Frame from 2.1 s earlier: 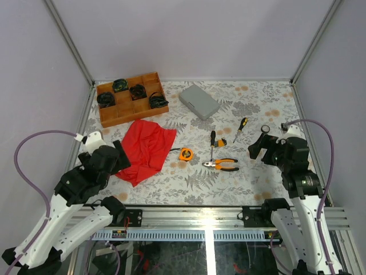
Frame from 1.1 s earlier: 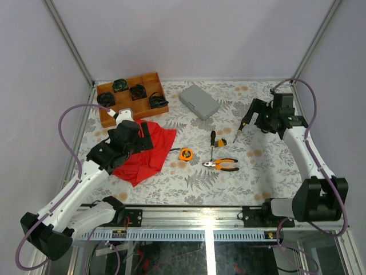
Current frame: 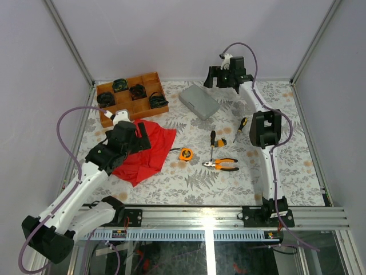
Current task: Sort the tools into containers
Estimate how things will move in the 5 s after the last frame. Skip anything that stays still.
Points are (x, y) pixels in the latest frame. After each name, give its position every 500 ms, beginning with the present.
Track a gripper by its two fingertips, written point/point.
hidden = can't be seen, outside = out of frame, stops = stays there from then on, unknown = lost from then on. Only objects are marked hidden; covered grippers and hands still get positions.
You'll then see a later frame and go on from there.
grey plastic tool case: (199, 102) (199, 102) (198, 103) (197, 107) (195, 122) (200, 138) (207, 148) (207, 153) stops
orange-handled pliers: (221, 164) (221, 164) (221, 164) (221, 164) (221, 164) (222, 166) (226, 173) (228, 178) stops
hex key set in orange holder: (220, 143) (220, 143) (220, 143) (220, 143) (221, 144) (228, 151) (236, 163) (237, 168) stops
black-handled screwdriver: (213, 143) (213, 143) (213, 143) (213, 143) (214, 144) (221, 150) (228, 162) (227, 167) stops
robot's left gripper: (126, 145)/(147, 140) (128, 145)/(149, 141) (129, 146)/(150, 142) (126, 145)/(147, 140) (124, 144)/(145, 138) (127, 144)/(147, 137) (138, 147)/(157, 140) (164, 149)/(182, 146) (175, 152)/(187, 149) (179, 152)/(187, 150) (184, 152)/(189, 151)
robot's right gripper: (204, 85)/(217, 84) (198, 91)/(210, 90) (195, 98)/(206, 97) (195, 106)/(206, 103) (196, 125)/(206, 120) (203, 139)/(214, 134) (211, 151)/(223, 148) (213, 155)/(225, 156) (212, 160)/(222, 162) (213, 151)/(228, 153) (211, 149)/(221, 149)

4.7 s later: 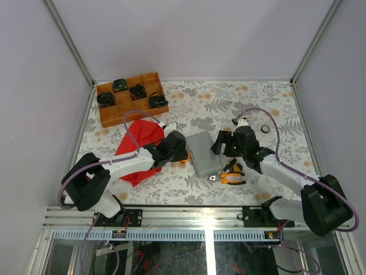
robot's left gripper: (180, 154)/(187, 153) (185, 152)/(191, 151) (188, 149)/(193, 149) (190, 149)/(193, 149) (190, 147)/(191, 147) (176, 147)/(177, 147) (176, 136)/(186, 135) (158, 120)/(178, 116) (148, 114)/(168, 109) (159, 125)/(179, 120) (169, 136)/(186, 133)
robot's right gripper: (212, 148)/(226, 148) (209, 150)/(220, 150) (211, 152)/(220, 153) (211, 153)/(220, 154) (215, 150)/(223, 152) (215, 149)/(222, 151) (214, 150)/(223, 151) (214, 151)/(226, 152) (217, 137)/(235, 138) (214, 140)/(231, 141) (207, 143)/(223, 143)

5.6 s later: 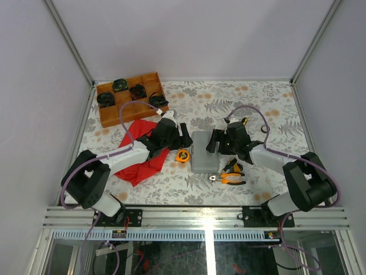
grey plastic tool case: (205, 152) (205, 152) (204, 152) (204, 152) (204, 153) (201, 152) (197, 152) (194, 152) (199, 155) stops
robot's left gripper: (177, 141)/(191, 140) (182, 147)/(191, 146) (186, 149)/(189, 148) (187, 147)/(190, 147) (189, 147)/(190, 147) (189, 143)/(190, 143) (190, 138)/(191, 138) (189, 139)/(190, 139) (187, 136)/(188, 136) stops
robot's right gripper: (207, 148)/(220, 149) (206, 147)/(217, 148) (206, 146)/(216, 148) (206, 146)/(216, 148) (206, 147)/(218, 148) (211, 141)/(225, 141) (215, 143)/(230, 143) (216, 147)/(230, 148) (222, 145)/(237, 147) (220, 148)/(233, 150) (220, 157)/(226, 158)

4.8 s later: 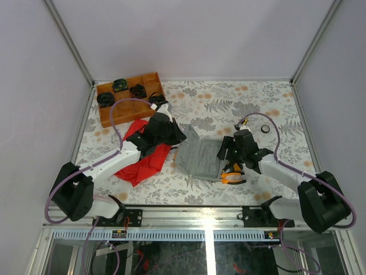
grey plastic tool case: (199, 155) (205, 149) (208, 143) (206, 140) (208, 140) (213, 139) (210, 141) (204, 143) (204, 145) stops
orange tape measure: (180, 155) (180, 155) (180, 155) (180, 155) (180, 155) (179, 155) (177, 156) (172, 157) stops
robot's left gripper: (184, 136)/(185, 136) (185, 135)/(186, 135) (191, 129)/(192, 128) (179, 127)/(180, 126) (179, 130)/(180, 130) (186, 132)/(187, 131) (181, 136)/(182, 136) (174, 139)/(175, 139) (175, 143)/(176, 143) (165, 144)/(172, 143) (166, 155)/(174, 154)
robot's right gripper: (218, 155)/(229, 156) (221, 152)/(224, 153) (232, 138)/(235, 139) (227, 138)/(229, 139) (225, 135)/(233, 137) (230, 130)/(240, 132) (229, 132)/(238, 134) (226, 133)/(235, 135) (225, 141)/(234, 143) (229, 139)/(240, 140) (229, 143)/(240, 145)

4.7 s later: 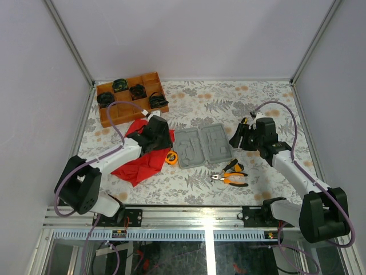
red cloth: (143, 151) (143, 151) (141, 150) (137, 148) stops
orange tape measure: (172, 157) (172, 157) (171, 157) (170, 156) (170, 156) (171, 156) (171, 156) (170, 158) (172, 165) (173, 169) (173, 169)
robot's left gripper: (163, 144)/(171, 143) (163, 163)/(172, 162) (153, 162)/(161, 158) (143, 155)/(153, 149) (156, 153)/(169, 150) (161, 155)/(175, 154) (164, 155)/(177, 155) (164, 157)/(175, 156) (168, 171)/(177, 170) (165, 176)/(181, 173) (151, 176)/(165, 171)
robot's right gripper: (229, 141)/(240, 143) (229, 145)/(240, 147) (229, 145)/(240, 147) (228, 145)/(239, 147) (228, 146)/(239, 148) (228, 146)/(239, 148) (227, 147)/(238, 149) (227, 147)/(238, 149) (229, 146)/(240, 147) (233, 147)/(245, 150) (232, 150)/(243, 152)

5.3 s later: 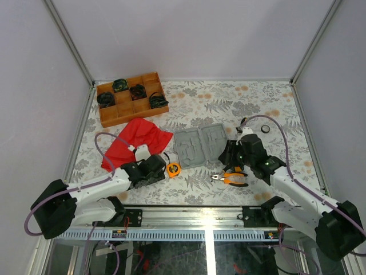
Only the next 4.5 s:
robot's left gripper: (148, 179)/(161, 174) (155, 179)/(167, 177) (168, 182)/(180, 180) (153, 171)/(167, 166) (150, 161)/(157, 158) (159, 161)/(160, 160) (158, 165)/(159, 165) (159, 170)/(160, 170) (155, 163)/(156, 163) (143, 153)/(150, 149)
robot's right gripper: (219, 158)/(227, 158) (211, 164)/(219, 164) (210, 164)/(218, 163) (205, 167)/(216, 166) (202, 171)/(212, 169) (202, 170)/(212, 169) (202, 171)/(212, 169) (199, 170)/(209, 168) (198, 170)/(208, 168) (178, 165)/(191, 161)

